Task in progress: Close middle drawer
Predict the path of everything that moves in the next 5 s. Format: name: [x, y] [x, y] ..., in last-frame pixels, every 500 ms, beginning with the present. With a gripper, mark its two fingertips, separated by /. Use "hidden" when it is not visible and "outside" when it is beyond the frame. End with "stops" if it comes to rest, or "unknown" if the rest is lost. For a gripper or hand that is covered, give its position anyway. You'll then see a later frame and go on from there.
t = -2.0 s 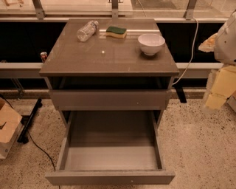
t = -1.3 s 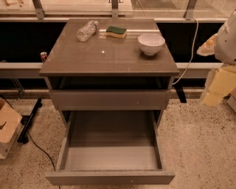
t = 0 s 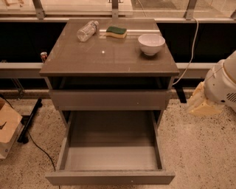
robot gripper: [188, 103]/[187, 111] [186, 107]/[185, 115] [178, 117]/[178, 125] [170, 130]/[170, 138] [164, 138]/[164, 146] [160, 144]/[160, 151] [155, 150]/[155, 156] [150, 162]/[150, 168] [145, 174]/[144, 179] [143, 176]/[143, 181] [141, 179]/[141, 184]

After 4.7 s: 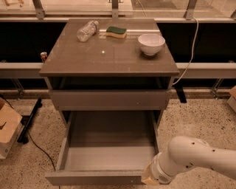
grey wooden drawer: [111, 147] [111, 147] [111, 147] [111, 139] [111, 136] [112, 133] [112, 130] [111, 127] [112, 122] [112, 119] [112, 117]
robot gripper: [143, 176]/[142, 181] [140, 180]/[140, 185] [138, 184]/[138, 188] [137, 180]/[138, 185] [137, 179]/[137, 184] [135, 174]/[135, 178] [133, 168]/[133, 172] [132, 153]/[132, 157] [132, 145]/[132, 149] [132, 140]/[131, 144] [131, 137]/[130, 140]

